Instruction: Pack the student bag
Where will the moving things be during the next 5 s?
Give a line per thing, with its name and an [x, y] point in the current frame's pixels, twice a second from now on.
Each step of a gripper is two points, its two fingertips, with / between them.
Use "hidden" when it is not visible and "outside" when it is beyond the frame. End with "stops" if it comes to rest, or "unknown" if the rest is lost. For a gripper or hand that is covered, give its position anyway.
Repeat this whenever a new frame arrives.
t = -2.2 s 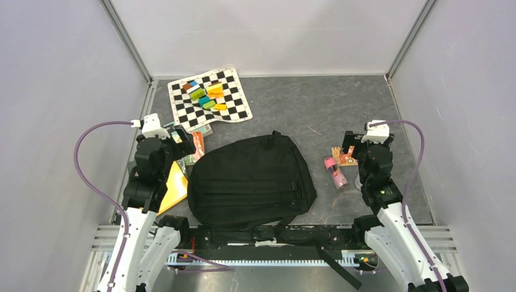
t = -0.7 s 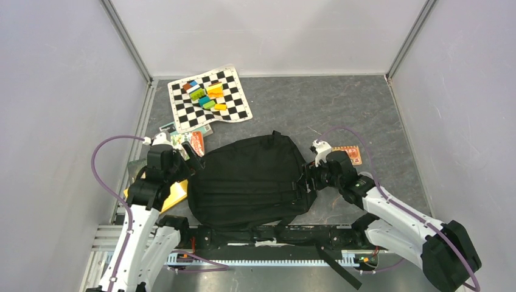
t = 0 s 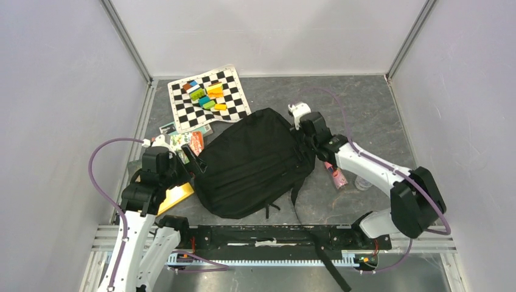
black backpack: [253, 164] [254, 165] [254, 165] [254, 165] [254, 165] [265, 168] [269, 169] [269, 169] [270, 168] [270, 166] [269, 163]
robot's left gripper: [186, 174]/[205, 164] [186, 171]/[206, 161] [175, 159]/[197, 150] [173, 158]/[194, 148] [173, 158]/[194, 148] [188, 168]/[209, 159] [206, 185]/[222, 175] [217, 195]/[229, 182] [222, 195]/[231, 181] [228, 184]/[228, 183] [228, 177]/[228, 177]
robot's right gripper: [299, 139]/[301, 138] [282, 161]/[298, 148] [248, 207]/[260, 190] [209, 202]/[220, 185] [214, 188]/[214, 188] [234, 200]/[234, 200] [244, 195]/[244, 195] [244, 193]/[244, 193] [243, 191]/[243, 191] [245, 191]/[245, 191] [248, 215]/[257, 191]

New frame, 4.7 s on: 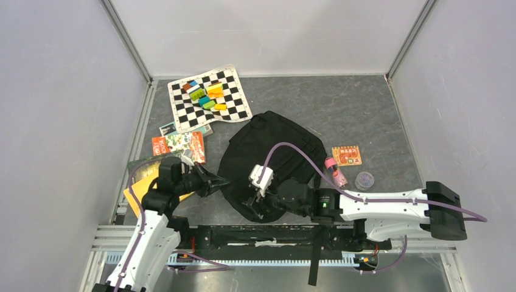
black backpack: [270, 165] [268, 161] [267, 159] [261, 152] [250, 140] [250, 135] [250, 140] [251, 148] [248, 147] [252, 144] [253, 144]
robot's left gripper: [228, 181]/[228, 181] [227, 174]/[227, 174] [226, 172]/[226, 172] [219, 171]/[226, 161] [186, 134]/[206, 135] [193, 140]/[213, 144] [192, 136]/[213, 143] [213, 142]/[215, 144] [216, 138]/[216, 138] stops
robot's right gripper: [243, 202]/[253, 182] [253, 225]/[260, 201] [258, 218]/[266, 196] [264, 191]/[264, 190] [275, 143]/[276, 142] [283, 135]/[284, 134] [278, 150]/[279, 149] [276, 159]/[277, 158] [274, 165]/[288, 155] [286, 134]/[307, 115] [263, 127]/[276, 101]

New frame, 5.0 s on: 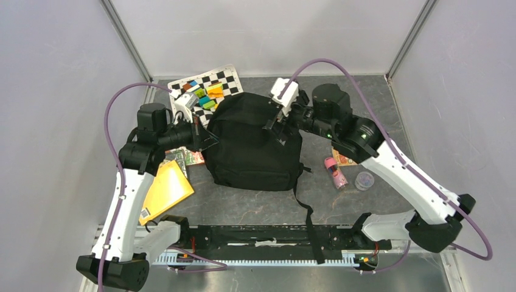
black backpack: [253, 144] [248, 144] [240, 170] [251, 186] stops
robot's left gripper: [219, 139]/[219, 139] [219, 127]/[219, 127] [238, 128]/[238, 128] [245, 133]/[264, 141] [248, 170]/[263, 183] [260, 195]/[275, 215] [259, 202]/[273, 224] [254, 205]/[268, 226] [252, 207]/[266, 225] [255, 211]/[263, 220] [258, 214]/[261, 218]
robot's right gripper: [264, 126]/[278, 100] [268, 119]/[269, 119] [283, 146]/[284, 145] [306, 174]/[307, 174] [294, 166]/[316, 162] [295, 184]/[314, 175] [298, 207]/[314, 198] [295, 218]/[308, 209] [289, 230]/[297, 223] [287, 227]/[293, 221] [285, 225]/[288, 221]

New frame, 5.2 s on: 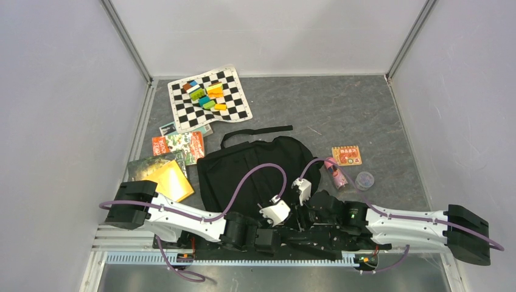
robot's left gripper: [258, 214]/[261, 217] [259, 215]/[259, 215] [260, 213]/[260, 213] [261, 213]/[261, 213] [261, 213]/[261, 213] [261, 214]/[261, 214] [280, 201]/[295, 217] [288, 185]/[307, 199] [296, 186]/[306, 194] [306, 189]/[306, 189] [305, 198]/[305, 198]
robot's right gripper: [284, 224]/[287, 221] [287, 219]/[287, 219] [293, 204]/[293, 204] [302, 198]/[302, 198] [310, 190]/[310, 190] [324, 180]/[324, 180] [319, 179]/[319, 179] stops

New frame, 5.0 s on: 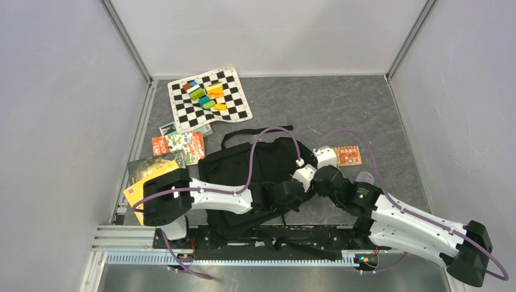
robot's left gripper: [305, 197]/[305, 197] [306, 205]/[306, 205] [303, 212]/[303, 212] [297, 212]/[297, 212] [283, 200]/[298, 210] [299, 188]/[318, 198] [300, 188]/[320, 197] [301, 190]/[315, 196] [307, 194]/[307, 194] [308, 197]/[308, 197] [308, 199]/[308, 199]
robot's right gripper: [319, 180]/[319, 180] [323, 173]/[323, 173] [321, 165]/[321, 165] [315, 161]/[315, 161] [311, 162]/[311, 162] [311, 162]/[311, 162] [311, 163]/[311, 163] [312, 163]/[312, 163] [312, 163]/[312, 163] [313, 163]/[313, 163] [309, 155]/[309, 155]

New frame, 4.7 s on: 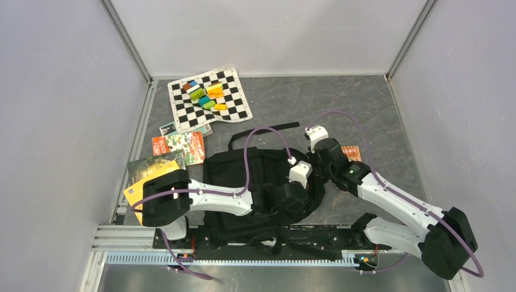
robot's left gripper: [309, 198]/[309, 198] [307, 199]/[307, 199] [294, 198]/[294, 198] [274, 193]/[274, 193] [265, 187]/[280, 188] [270, 182]/[291, 183] [279, 179]/[299, 178] [287, 176]/[306, 175] [294, 175]/[295, 175] [289, 185]/[289, 185] [289, 191]/[289, 191]
robot's right gripper: [313, 161]/[313, 161] [304, 149]/[304, 149] [290, 144]/[290, 144] [286, 147]/[286, 147] [284, 152]/[284, 152] [285, 151]/[285, 151] [288, 150]/[288, 150] [290, 150]/[290, 150] [291, 150]/[291, 150] [288, 147]/[288, 147] [274, 151]/[274, 151]

